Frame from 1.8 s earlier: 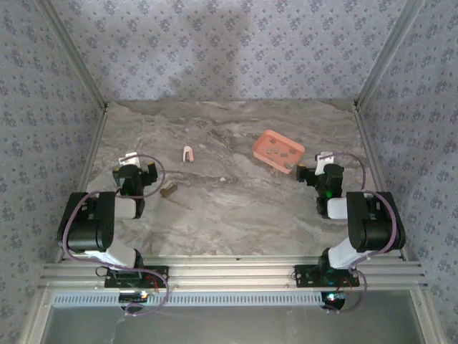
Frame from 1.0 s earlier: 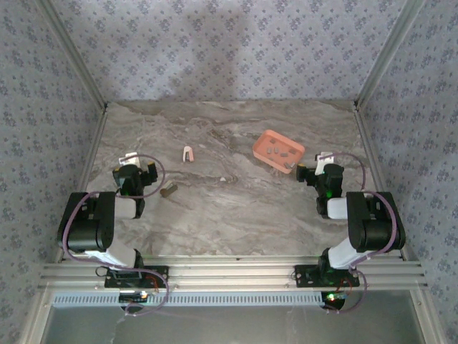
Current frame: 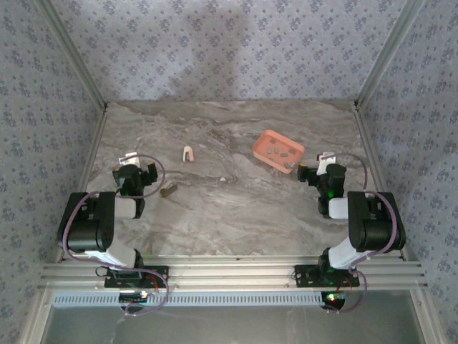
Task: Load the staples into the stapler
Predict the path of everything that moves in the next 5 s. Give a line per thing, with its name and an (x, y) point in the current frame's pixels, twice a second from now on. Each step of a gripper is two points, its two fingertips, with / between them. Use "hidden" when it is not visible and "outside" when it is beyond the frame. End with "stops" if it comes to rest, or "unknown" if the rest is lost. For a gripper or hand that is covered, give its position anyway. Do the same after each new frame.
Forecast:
pink stapler: (188, 154) (188, 154) (188, 154) (188, 154) hidden hidden hidden hidden hidden hidden (232, 191)
robot's left gripper: (124, 169)/(148, 164) (122, 157)/(144, 153) (146, 154)/(162, 153) (156, 166)/(170, 164) (178, 151)/(191, 150) (182, 157)/(194, 156) (183, 158)/(191, 158) (193, 159)/(199, 160) (214, 167)/(218, 171) (226, 184)/(226, 190) (228, 190)/(228, 196)
robot's right gripper: (304, 165)/(328, 165) (300, 161)/(325, 160) (291, 161)/(315, 157) (263, 176)/(285, 168) (251, 185)/(272, 176) (251, 184)/(272, 176) (251, 184)/(272, 176) (253, 180)/(274, 172) (247, 176)/(264, 166) (240, 196)/(246, 178) (238, 201)/(241, 182)

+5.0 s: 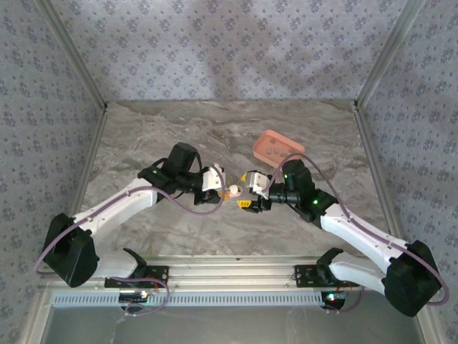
pink stapler: (232, 191) (232, 193) (232, 193) (238, 192) (247, 188) (245, 187) (245, 189) stops
robot's left gripper: (228, 190)/(228, 196) (228, 193)/(228, 199) (228, 193)/(228, 199) (226, 177)/(229, 196) (221, 169)/(226, 188) (227, 180)/(229, 198) (231, 183)/(233, 198) (234, 182)/(236, 195) (236, 187)/(236, 192) (233, 185)/(234, 189) (235, 191)/(236, 194)
robot's right gripper: (238, 201)/(241, 182) (235, 200)/(237, 186) (235, 198)/(235, 190) (240, 195)/(241, 190) (249, 192)/(252, 189) (248, 189)/(251, 188) (245, 192)/(248, 191) (244, 192)/(247, 192) (245, 190)/(248, 190) (249, 190)/(259, 183) (250, 206)/(255, 190)

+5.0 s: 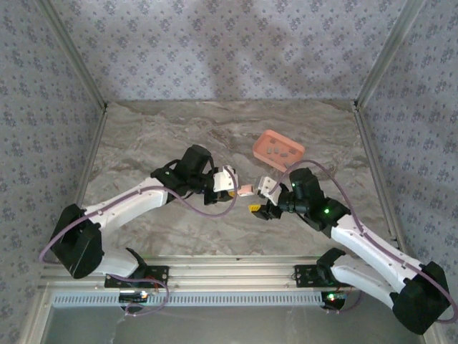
pink stapler: (243, 191) (243, 194) (243, 196) (243, 197) (242, 198) (245, 200) (246, 198) (247, 196) (247, 196) (240, 190) (224, 180)
robot's left gripper: (235, 191)/(236, 194) (237, 196)/(237, 200) (238, 198)/(237, 201) (235, 195)/(235, 198) (237, 192)/(236, 197) (242, 177)/(242, 194) (240, 180)/(240, 197) (249, 187)/(248, 203) (251, 190)/(251, 198) (248, 184)/(248, 189) (220, 169)/(224, 171)
robot's right gripper: (250, 206)/(255, 190) (245, 207)/(248, 190) (244, 202)/(245, 195) (245, 204)/(247, 197) (241, 207)/(242, 200) (240, 207)/(242, 200) (240, 203)/(241, 197) (239, 203)/(240, 196) (239, 203)/(240, 196) (242, 206)/(248, 190) (251, 196)/(263, 184)

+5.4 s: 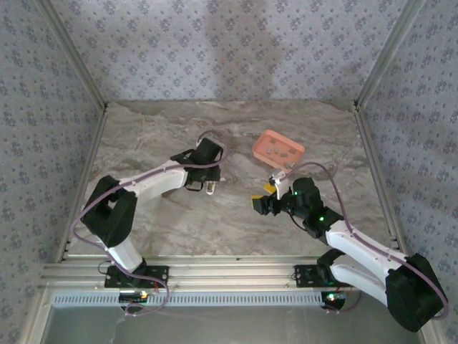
brown stapler: (169, 189) (169, 189) (169, 189) (169, 189) (169, 189) (169, 189) hidden hidden hidden (195, 176) (202, 177)
robot's left gripper: (210, 171)/(214, 171) (209, 172)/(214, 172) (205, 173)/(218, 173) (181, 169)/(200, 166) (154, 185)/(174, 180) (164, 187)/(182, 184) (168, 193)/(181, 191) (174, 190)/(181, 189) (175, 185)/(180, 185) (185, 183)/(190, 183) (197, 175)/(200, 176)
robot's right gripper: (252, 197)/(264, 187) (251, 197)/(264, 188) (252, 197)/(264, 188) (252, 198)/(264, 189) (250, 199)/(262, 190) (249, 198)/(262, 189) (249, 198)/(261, 188) (248, 198)/(260, 188) (247, 198)/(259, 188) (245, 198)/(257, 188) (242, 193)/(254, 183)

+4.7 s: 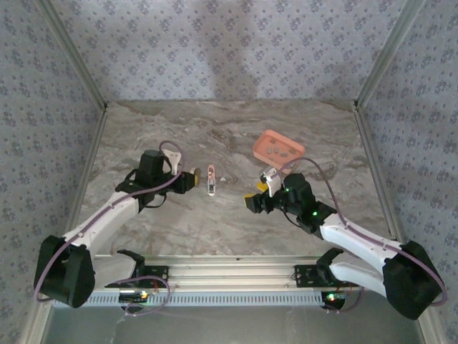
brown stapler: (195, 176) (208, 178) (216, 181) (221, 184) (225, 185) (227, 186) (231, 187) (237, 189) (243, 191) (241, 197) (240, 201)
robot's left gripper: (191, 179)/(195, 179) (203, 176)/(206, 178) (215, 183)/(217, 187) (222, 183)/(224, 188) (224, 184)/(225, 189) (224, 183)/(226, 188) (223, 178)/(228, 192) (220, 172)/(227, 191) (222, 180)/(226, 198) (230, 194)/(230, 211) (237, 199)/(236, 211)
robot's right gripper: (244, 196)/(256, 186) (240, 192)/(251, 183) (236, 184)/(246, 179) (232, 180)/(240, 178) (228, 183)/(236, 183) (227, 185)/(231, 184) (229, 185)/(232, 184) (238, 189)/(241, 188) (242, 195)/(245, 191) (242, 212)/(243, 206) (239, 213)/(240, 207)

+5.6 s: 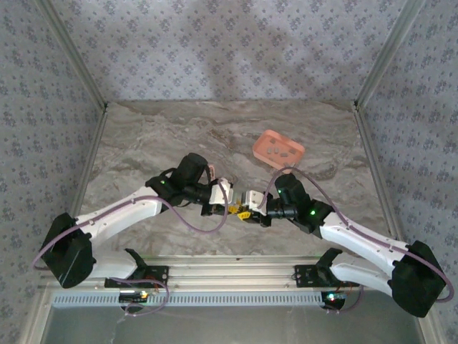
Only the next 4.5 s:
brown stapler: (239, 206) (237, 205) (235, 205) (231, 205) (231, 206) (231, 205) (230, 204) (230, 204) (230, 202) (233, 193)
robot's left gripper: (238, 204)/(237, 210) (233, 201)/(232, 205) (227, 199)/(227, 202) (224, 199)/(224, 202) (224, 200)/(224, 202) (224, 199)/(224, 202) (225, 199)/(225, 202) (226, 198)/(225, 201) (227, 197)/(227, 202) (220, 175)/(227, 195)
robot's right gripper: (239, 214)/(239, 208) (241, 212)/(242, 206) (242, 210)/(243, 205) (244, 211)/(247, 198) (239, 211)/(240, 207) (237, 211)/(238, 203) (240, 210)/(244, 195) (229, 212)/(232, 195) (226, 208)/(227, 201) (229, 198)/(231, 193)

